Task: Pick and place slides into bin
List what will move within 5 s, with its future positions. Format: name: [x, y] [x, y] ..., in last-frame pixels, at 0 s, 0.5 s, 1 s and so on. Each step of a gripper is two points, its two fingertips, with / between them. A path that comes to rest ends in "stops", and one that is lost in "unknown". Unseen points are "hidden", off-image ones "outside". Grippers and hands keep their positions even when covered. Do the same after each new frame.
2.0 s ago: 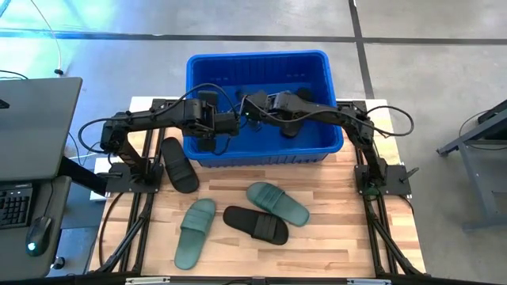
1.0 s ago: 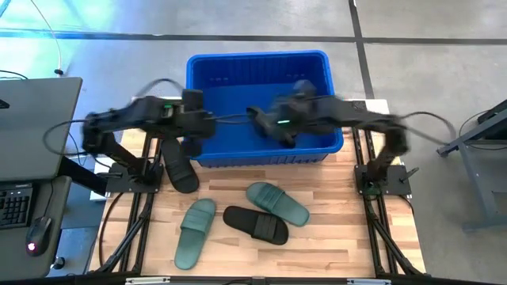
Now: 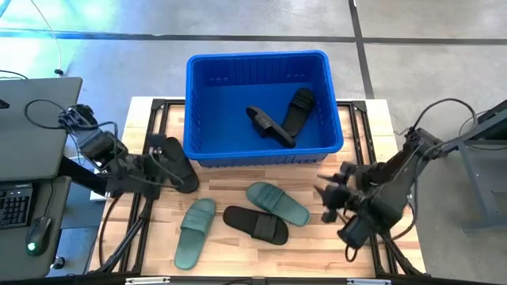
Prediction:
robot's left gripper: [183, 164]/[181, 174] [183, 166]/[182, 176] [182, 165]/[181, 175] [173, 145]/[174, 155] [188, 202]/[183, 210] [193, 196]/[189, 205] [197, 221]/[192, 229] [198, 234]/[193, 241] [200, 218]/[196, 227] [198, 224]/[194, 232] [199, 227]/[196, 235]
robot's right gripper: [314, 186]/[317, 177] [316, 204]/[317, 194] [303, 207]/[301, 198] [324, 191]/[321, 182] [326, 187]/[322, 178] [324, 182]/[321, 174] [319, 181]/[318, 172] stops

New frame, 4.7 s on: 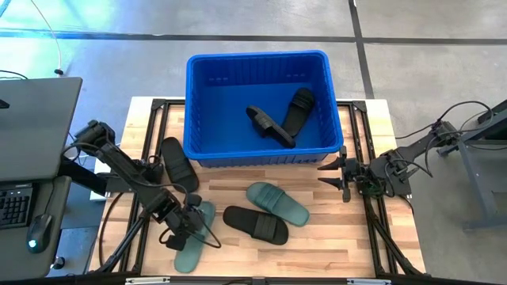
green slide sandal: [195, 237] [194, 238] [194, 238] [193, 242] [193, 242] [198, 234] [204, 225] [208, 225] [211, 243] [212, 200] [223, 134]
black slide sandal: [256, 225] [256, 225] [256, 225] [256, 225] [256, 225] [256, 225] [256, 225] [259, 228] [269, 240] stops
robot's left gripper: [197, 226]/[194, 234] [199, 227]/[196, 236] [197, 229]/[194, 238] [198, 231]/[196, 240] [195, 235]/[194, 243] [201, 225]/[200, 234] [209, 213]/[209, 222] [211, 212]/[211, 213] [217, 225]/[217, 225] [217, 184]/[217, 184] [216, 98]/[216, 98]
robot's right gripper: [317, 179]/[317, 170] [317, 179]/[317, 170] [317, 164]/[319, 156] [317, 168]/[318, 160] stops

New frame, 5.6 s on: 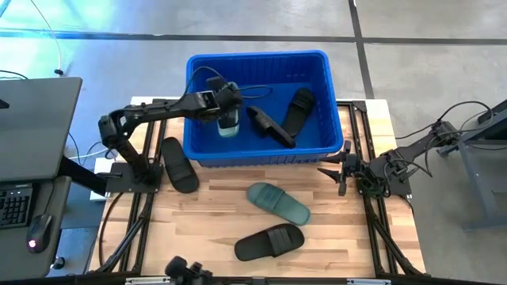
green slide sandal: [228, 109] [221, 116] stops
green slide sandal: [277, 203] [277, 203] [277, 203] [277, 203] [277, 203] [277, 203] [277, 203] [278, 204] [269, 209] [258, 177] [256, 115]
robot's left gripper: [226, 97]/[226, 97] [217, 105]/[218, 106] [222, 106]/[223, 112] [236, 98]/[237, 107] [250, 99]/[250, 108] [248, 105]/[248, 114] [245, 115]/[244, 125] [223, 153]/[219, 162] [206, 177]/[203, 186] [199, 190]/[195, 200] [198, 192]/[194, 202]
robot's right gripper: [317, 169]/[318, 161] [317, 174]/[317, 166] [317, 174]/[317, 166] [312, 184]/[311, 176] [294, 197]/[293, 190] [277, 205]/[274, 199] [275, 199]/[272, 193] [273, 196]/[273, 195] [268, 198]/[268, 198] [261, 164]/[261, 164] [260, 87]/[260, 87]

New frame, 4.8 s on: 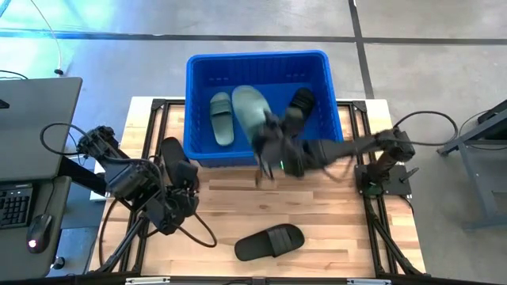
black slide sandal: [270, 127] [270, 127] [270, 127] [269, 129] [265, 134] [261, 139] stops
green slide sandal: [257, 123] [256, 103] [257, 107] [253, 110] [249, 112] [244, 114] stops
black slide sandal: [180, 165] [180, 165] [180, 165] [180, 165] [180, 165] [180, 165] [180, 165] [180, 165] [181, 167] [182, 170] [184, 189]
robot's left gripper: [198, 192]/[194, 202] [199, 190]/[195, 200] [199, 190]/[196, 200] [199, 190]/[196, 200] [199, 190]/[196, 200] [199, 190]/[196, 200] [192, 198]/[189, 208] [186, 192]/[186, 200] [189, 185]/[190, 193] [191, 186]/[192, 191] [188, 212]/[188, 213]
robot's right gripper: [264, 112]/[264, 112] [263, 88]/[263, 88] [260, 96]/[261, 95] [246, 108]/[250, 100] [243, 114]/[247, 105] [239, 113]/[243, 104] [245, 136]/[247, 124] [253, 157]/[254, 146] stops

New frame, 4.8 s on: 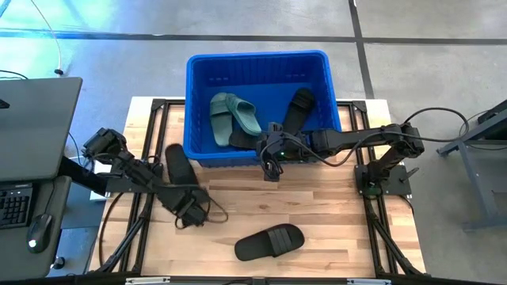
black slide sandal: [182, 172] [186, 215] [200, 222] [217, 199] [219, 205] [222, 209] [223, 210] [228, 199] [242, 159] [263, 115] [277, 116]
robot's left gripper: [192, 197]/[192, 199] [186, 238]/[186, 240] [185, 249]/[185, 251] [195, 231]/[195, 233] [196, 235]/[195, 236] [197, 239]/[197, 240] [198, 240]/[197, 241] [199, 238]/[197, 242] [201, 230]/[198, 238] stops
robot's right gripper: [254, 160]/[255, 148] [254, 160]/[255, 148] [256, 164]/[257, 153] [259, 182]/[257, 170] [257, 190]/[255, 178] [250, 198]/[245, 186] [244, 186]/[242, 177] [248, 185]/[247, 183] [272, 147]/[273, 146] [285, 113]/[286, 111] [301, 124]/[301, 122]

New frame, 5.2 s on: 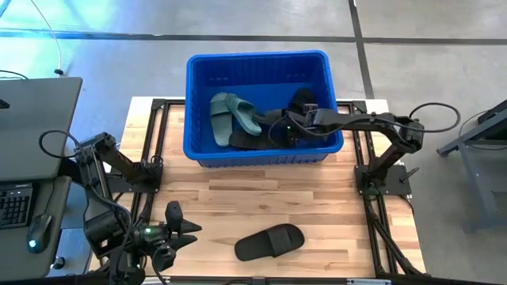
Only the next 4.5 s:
robot's left gripper: [201, 229]/[198, 238] [201, 229]/[198, 238] [201, 229]/[198, 238] [202, 233]/[198, 242] [214, 245]/[211, 255] [232, 237]/[229, 247] [235, 240]/[232, 250] stops
robot's right gripper: [305, 129]/[305, 126] [306, 131]/[306, 121] [297, 117]/[298, 106] [279, 175]/[277, 164] [297, 222]/[294, 212] [298, 236]/[299, 226] [296, 230]/[299, 222] [293, 235]/[296, 228] [292, 235]/[292, 234] [289, 233]/[289, 233]

